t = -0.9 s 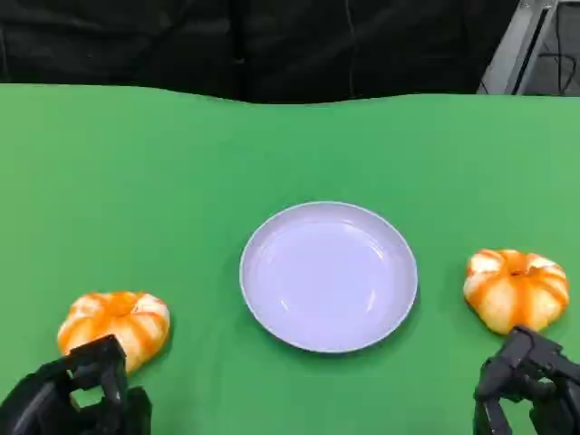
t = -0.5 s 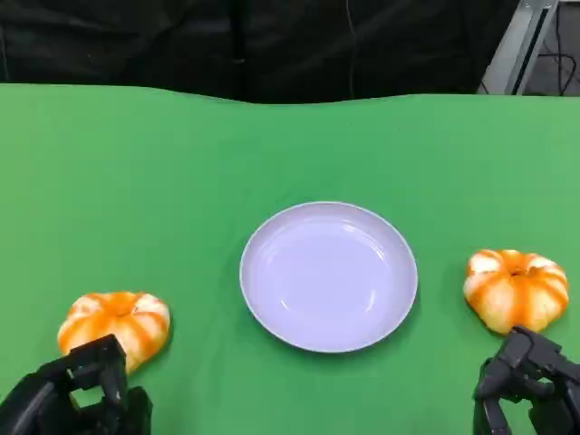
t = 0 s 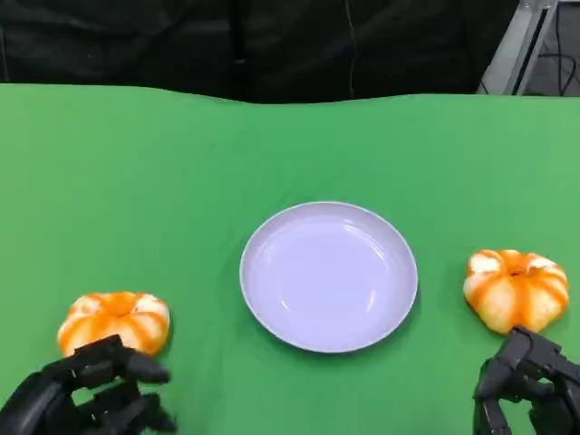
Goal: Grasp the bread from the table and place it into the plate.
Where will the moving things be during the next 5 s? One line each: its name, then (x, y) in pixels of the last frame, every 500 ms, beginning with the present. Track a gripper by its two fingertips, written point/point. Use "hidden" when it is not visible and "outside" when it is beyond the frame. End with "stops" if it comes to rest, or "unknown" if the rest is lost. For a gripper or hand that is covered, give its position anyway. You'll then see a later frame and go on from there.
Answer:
orange striped bread roll: (114, 332) (112, 329) (111, 331) (111, 331) (111, 331) (111, 331) (111, 330) (113, 328) (113, 322) (118, 313) (161, 275)
left gripper: (175, 427)/(169, 377) (168, 422)/(157, 336) (164, 424)/(156, 313) (161, 426)/(157, 314) (148, 424)/(158, 314) (132, 402)/(144, 303) (127, 387)/(140, 297) (132, 374)/(143, 296) (136, 360)/(140, 299) (143, 349)/(141, 294) (181, 312)/(181, 257)

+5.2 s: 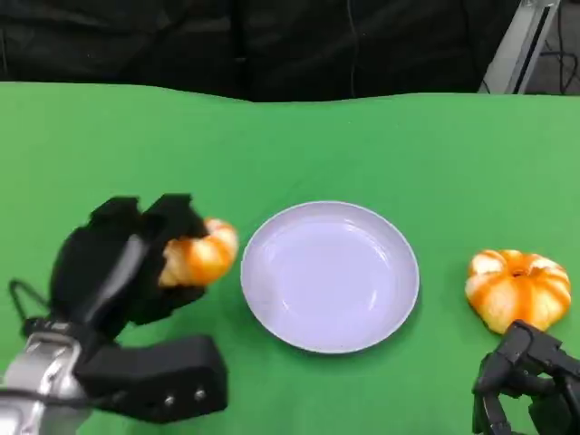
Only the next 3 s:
orange striped bread roll: (187, 252) (282, 233) (326, 253) (329, 277) (332, 301) (333, 311) (333, 311)
left gripper: (205, 289)/(206, 235) (295, 270)/(302, 216) (336, 289)/(347, 237) (330, 303)/(338, 225) (323, 316)/(329, 214) (275, 335)/(277, 249) (188, 402)/(161, 361)

